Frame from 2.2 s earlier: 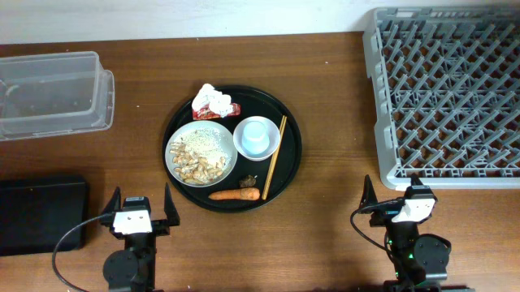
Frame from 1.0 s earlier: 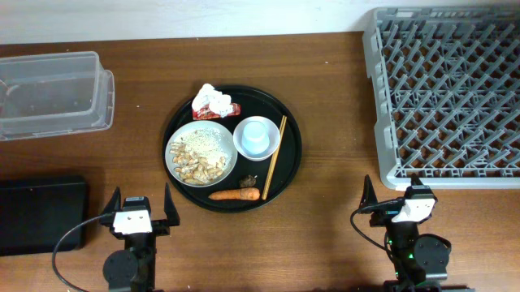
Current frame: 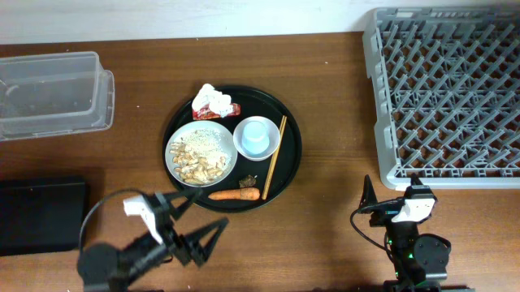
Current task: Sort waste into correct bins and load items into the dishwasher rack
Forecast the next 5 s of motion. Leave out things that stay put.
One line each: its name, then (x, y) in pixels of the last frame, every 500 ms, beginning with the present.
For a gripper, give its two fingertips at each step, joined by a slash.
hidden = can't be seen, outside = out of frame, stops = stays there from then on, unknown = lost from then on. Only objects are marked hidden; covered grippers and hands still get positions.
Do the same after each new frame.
small white bowl: (257, 138) (257, 138) (257, 138) (257, 138) (258, 135) (261, 129) (262, 123) (261, 123) (261, 123) (260, 124) (256, 126)
light blue cup: (255, 136) (255, 136) (255, 136) (255, 136) (257, 133) (260, 126) (262, 120) (261, 120) (261, 120) (260, 121) (256, 123)
orange carrot: (236, 195) (236, 195) (236, 195) (236, 195) (236, 195) (236, 195) (236, 195) (236, 195) (236, 195) (233, 194) (225, 196)
robot's left gripper: (200, 190)/(225, 219) (171, 155)/(209, 151) (210, 132)/(212, 132) (231, 143)/(231, 143) (239, 148)/(239, 148) (241, 146)/(241, 146) (242, 136)/(242, 136) (221, 148)/(236, 145) (225, 151)/(241, 152) (229, 152)/(241, 153) (230, 153)/(230, 153)

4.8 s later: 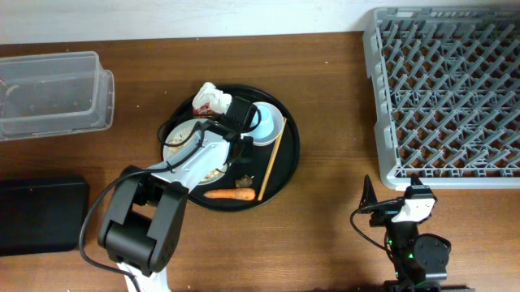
grey plate: (198, 152) (186, 152) (136, 138) (72, 157) (42, 176) (39, 179) (30, 176) (27, 171) (45, 163) (68, 154) (144, 143)
rice and food scraps: (196, 155) (184, 155) (132, 141) (71, 161) (44, 186) (43, 207) (46, 212) stops
round black tray: (230, 148) (219, 152) stops
small white bowl: (260, 124) (250, 130) stops
light blue cup: (260, 121) (250, 127) stops
wooden chopsticks: (272, 159) (261, 165) stops
orange carrot: (231, 194) (216, 199) stops
brown food lump: (244, 181) (231, 187) stops
robot's left gripper: (234, 151)/(234, 151) (220, 152)/(220, 152) (182, 135)/(182, 135) (101, 137)/(101, 137) (60, 145)/(60, 145) (39, 142)/(39, 142) (15, 152)/(15, 152) (0, 148)/(0, 148) (4, 152)/(4, 152) (36, 133)/(36, 133) (179, 115)/(179, 115)

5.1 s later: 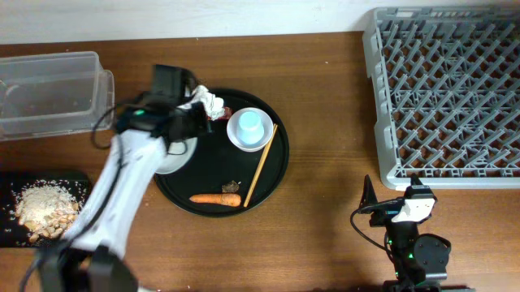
grey plate: (162, 140) (182, 144) (189, 145) stops
orange carrot: (216, 199) (216, 199) (216, 199) (216, 199) (216, 199) (217, 198) (217, 190) (192, 179) (81, 177) (45, 194) (54, 199)
robot's left gripper: (195, 121)/(195, 121) (213, 128)/(216, 127) (181, 173)/(220, 157) (208, 200)/(226, 178) (211, 204)/(220, 185) (213, 203)/(221, 187) (218, 200)/(221, 193) (194, 174)/(196, 167) (67, 190)/(66, 183) (31, 203)/(31, 196) (36, 218)/(37, 194)

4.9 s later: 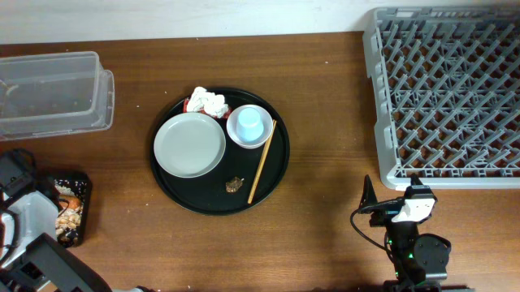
robot's left gripper: (34, 213)/(35, 199) (111, 184)/(115, 146) (206, 161)/(241, 168) (217, 173)/(244, 184) (219, 179)/(243, 187) (220, 180)/(243, 188) (223, 177)/(243, 184) (226, 180)/(245, 191) (230, 182)/(243, 189) (232, 183)/(244, 189) (217, 150)/(227, 154)

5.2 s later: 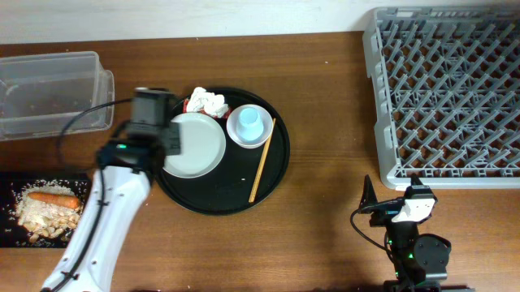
crumpled white napkin: (207, 102) (207, 102) (207, 102) (207, 102) (207, 102) (207, 102) (207, 102) (208, 103) (210, 104) (197, 83) (180, 57)
robot's left gripper: (152, 132)/(164, 132) (27, 193)/(36, 181) (89, 154)/(99, 137) (136, 163)/(164, 138) (115, 185)/(148, 158) (162, 141)/(201, 130) (173, 88)/(212, 84) (188, 79)/(217, 76) (204, 99)/(223, 97) (213, 102)/(213, 102) (181, 52)/(181, 52)

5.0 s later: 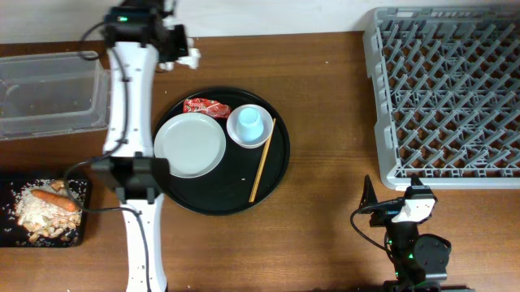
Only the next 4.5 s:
crumpled white napkin: (180, 57) (60, 111) (51, 114) stops
red wrapper: (206, 108) (206, 108) (206, 108) (206, 108) (206, 108) (206, 108) (207, 109) (206, 107) (188, 88) (113, 71)
robot's left gripper: (181, 52)/(181, 52) (27, 83)/(31, 79) (96, 75)/(116, 57) (184, 88)/(204, 78) (211, 104)/(223, 94) (208, 108)/(219, 97) (206, 108)/(216, 99) (211, 106)/(211, 106) (197, 75)/(197, 75) (110, 62)/(110, 62)

